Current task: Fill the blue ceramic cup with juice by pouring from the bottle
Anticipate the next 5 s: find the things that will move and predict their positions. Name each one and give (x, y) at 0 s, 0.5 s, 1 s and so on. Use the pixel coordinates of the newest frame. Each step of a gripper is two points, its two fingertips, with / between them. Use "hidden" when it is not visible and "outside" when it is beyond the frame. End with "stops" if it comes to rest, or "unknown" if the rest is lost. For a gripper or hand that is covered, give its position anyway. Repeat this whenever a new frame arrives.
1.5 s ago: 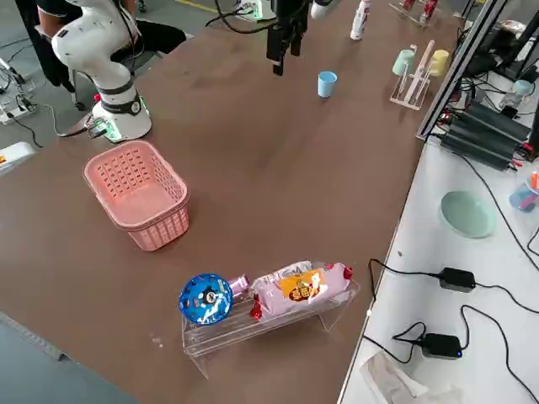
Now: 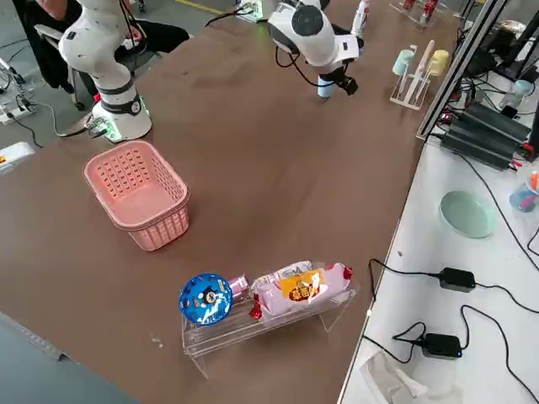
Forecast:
left gripper: (352, 93)/(346, 80) (344, 99)/(344, 72) (337, 101)/(339, 70) (331, 99)/(332, 71) (330, 100)/(330, 73) (333, 102)/(332, 75) (335, 104)/(334, 77) (334, 104)/(334, 77) (333, 102)/(333, 77) stops

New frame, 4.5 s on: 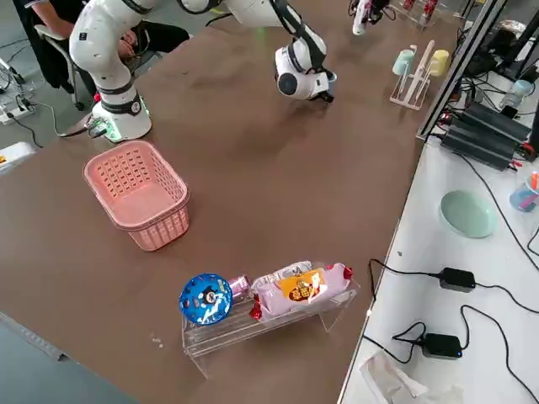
white and pink juice bottle: (362, 14) (362, 17) (362, 20) (362, 22) (364, 25) (365, 28) (359, 34) (355, 38) (350, 40) (349, 42) (347, 44)
right gripper: (353, 14)/(372, 22) (353, 17)/(373, 25) (353, 19)/(373, 28) (353, 22)/(373, 31) (354, 24)/(374, 34) (355, 26)/(376, 36) (349, 33)/(371, 42) (344, 37)/(367, 46) (340, 39)/(363, 48) (339, 41)/(361, 50) (338, 42)/(360, 52)

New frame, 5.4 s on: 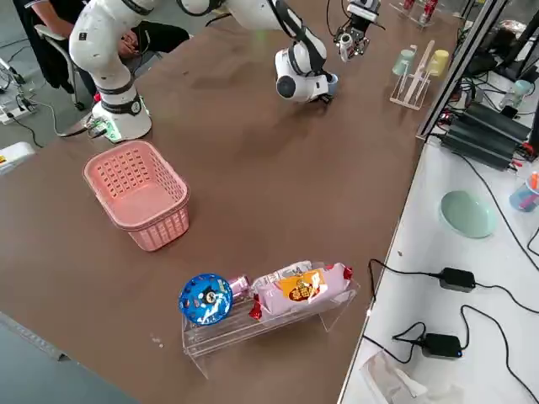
white and pink juice bottle: (346, 45) (346, 46) (346, 47) (346, 48) (346, 50) (346, 52) (346, 54) (346, 56) stops
right gripper: (337, 44)/(359, 53) (337, 45)/(358, 54) (336, 46)/(358, 55) (336, 47)/(358, 56) (336, 49)/(357, 57) (337, 50)/(357, 58) (336, 52)/(357, 60) stops

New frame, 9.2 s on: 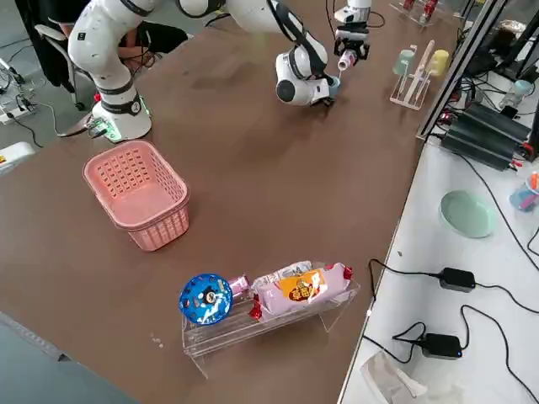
white and pink juice bottle: (347, 59) (350, 57) (353, 55) (357, 49) (367, 28) (372, 11) (374, 11) (376, 10) (375, 14) (373, 18) (373, 19)
left gripper: (332, 105)/(333, 82) (332, 106)/(333, 83) (332, 106)/(333, 83) (332, 107)/(333, 83) (333, 108)/(333, 83) (334, 108)/(333, 84) (334, 109)/(333, 84) (334, 109)/(333, 84) (340, 124)/(344, 88) (347, 138)/(355, 92) (347, 154)/(352, 110)
right gripper: (337, 55)/(358, 62) (340, 54)/(361, 61) (342, 52)/(364, 60) (346, 47)/(368, 56) (356, 27)/(377, 35) (362, 9)/(382, 19) (365, 9)/(384, 17) (367, 8)/(386, 15) (366, 13)/(385, 19) (365, 18)/(383, 23) (365, 19)/(383, 24)

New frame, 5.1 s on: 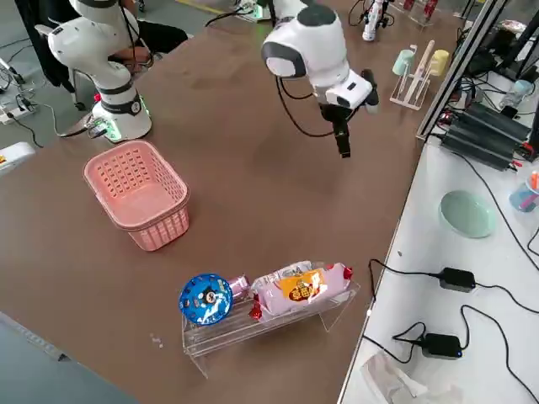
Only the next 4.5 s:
left gripper: (346, 157)/(350, 114) (328, 140)/(338, 104) (309, 122)/(325, 94) (291, 104)/(312, 84) (288, 103)/(309, 83) (285, 101)/(306, 81) stops
right gripper: (365, 19)/(382, 24) (364, 19)/(383, 24) (364, 19)/(384, 23) (364, 19)/(385, 23) (365, 11)/(387, 15) (367, 3)/(389, 7) outside outside outside outside

